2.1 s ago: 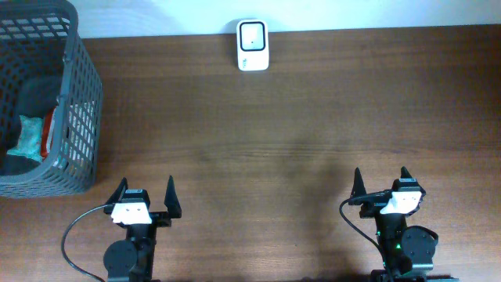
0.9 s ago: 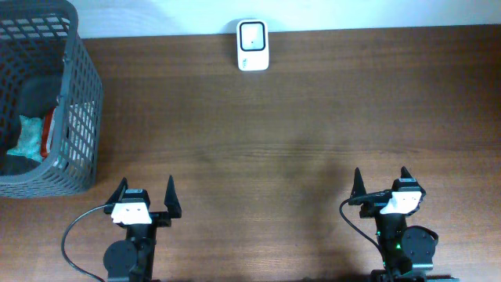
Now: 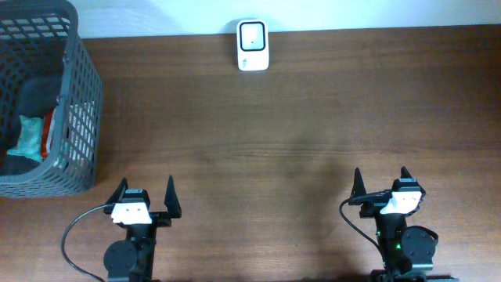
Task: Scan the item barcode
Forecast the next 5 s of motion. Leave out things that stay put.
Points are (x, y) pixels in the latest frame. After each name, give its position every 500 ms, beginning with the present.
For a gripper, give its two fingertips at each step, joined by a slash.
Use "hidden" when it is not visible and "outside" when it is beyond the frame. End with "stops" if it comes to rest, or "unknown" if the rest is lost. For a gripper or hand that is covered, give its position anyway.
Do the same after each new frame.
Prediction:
red-orange snack bar: (49, 132) (49, 132) (49, 132) (49, 132) (49, 132) (49, 132) (49, 132) (49, 132) (49, 132) (46, 119) (60, 100)
left gripper: (124, 178)/(171, 175) (126, 177)/(172, 175) (122, 174)/(169, 173) (31, 135)/(97, 129) outside outside (12, 106)/(33, 100) (30, 109)/(50, 106) (36, 122)/(54, 120) (35, 120)/(52, 118) (51, 105)/(66, 102)

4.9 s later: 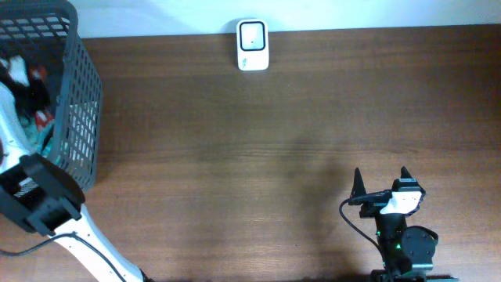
red-orange snack bar: (41, 98) (114, 108) (186, 117) (259, 127) stops
left gripper: (31, 103)/(47, 100) (104, 109)/(120, 108) (177, 115)/(193, 116) (250, 121)/(266, 124) (130, 41)/(155, 76) (33, 86)/(54, 100) (7, 140)/(29, 129) (21, 142)/(44, 135) (25, 148)/(46, 141) (24, 149)/(44, 142) (22, 148)/(41, 142)

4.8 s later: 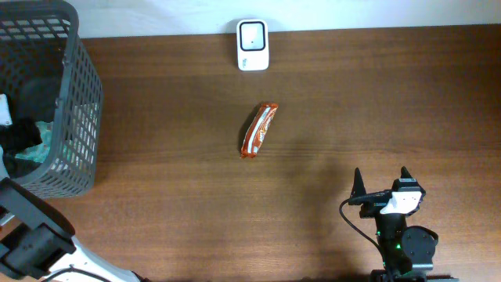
red-orange snack bar: (259, 130) (259, 130) (259, 130) (259, 130) (270, 132) (275, 131) stops
teal soft pouch: (35, 142) (30, 143) (2, 33) (200, 62) (238, 118) (253, 136) (253, 132) stops
left gripper: (20, 146)/(39, 139) (25, 150)/(43, 146) outside (199, 50)/(205, 80) (232, 116)/(251, 126) (243, 136)/(266, 137) (139, 53)/(162, 62) outside outside (37, 141)/(53, 135) (41, 144)/(55, 139)

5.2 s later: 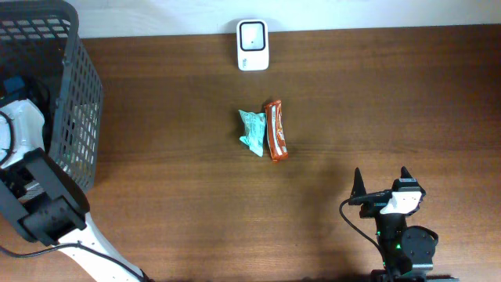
small green tissue pack: hidden (20, 63) (147, 71) (216, 108) (222, 132) (221, 136) stops
white tube with gold cap: hidden hidden hidden hidden hidden hidden hidden hidden hidden (80, 115) (162, 95)
left gripper: (43, 145)/(56, 141) (20, 72)/(26, 93) (136, 64)/(153, 66) (215, 103)/(237, 100) (221, 100)/(244, 102) (111, 54)/(135, 63) (12, 63)/(38, 69) (26, 136)/(50, 125) (33, 143)/(51, 136) (70, 129)/(87, 124) (151, 109)/(170, 103)

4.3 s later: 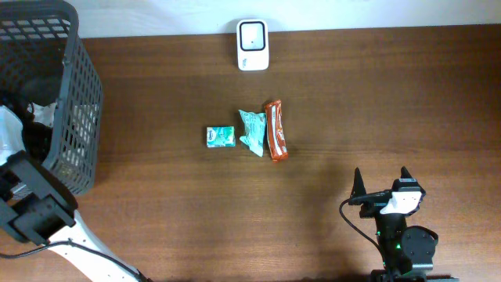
white tube with gold cap: (47, 124) (129, 103) (211, 82) (278, 74) (288, 113) (291, 129) stops
left gripper: (38, 137)/(53, 133) (119, 117)/(137, 111) (200, 97)/(220, 90) (266, 87)/(287, 78) (272, 113)/(290, 108) (193, 61)/(205, 96) (165, 70)/(181, 103) stops
right gripper: (357, 168)/(404, 167) (357, 168)/(404, 167) (357, 168)/(404, 167) (357, 168)/(404, 167) (357, 168)/(404, 167) (357, 168)/(404, 167) (330, 179)/(366, 164) (409, 190)/(448, 153) (302, 99)/(312, 77) (278, 123)/(307, 122) (282, 124)/(304, 123)

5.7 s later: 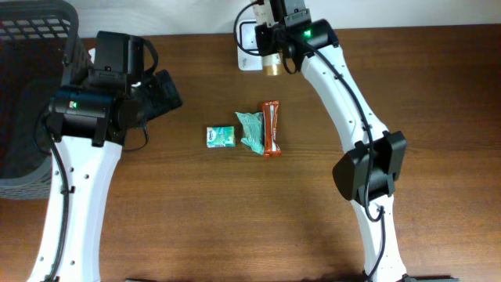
red-orange snack bar: (271, 128) (271, 128) (271, 128) (271, 128) (271, 128) (271, 128) (271, 128) (271, 129) (295, 123) (328, 115) (323, 122)
white tube with gold cap: (266, 36) (254, 39) (263, 32) (277, 40) (421, 95) (492, 126) (492, 135) stops
right gripper: (260, 42)/(278, 39) (249, 47)/(265, 45) (256, 41)/(273, 40) (269, 49)/(286, 47) (416, 88)/(428, 99) (420, 103)/(428, 108) (305, 98)/(314, 82) (276, 118)/(283, 101) (292, 124)/(302, 115) (311, 116)/(328, 117) (282, 132)/(304, 136)

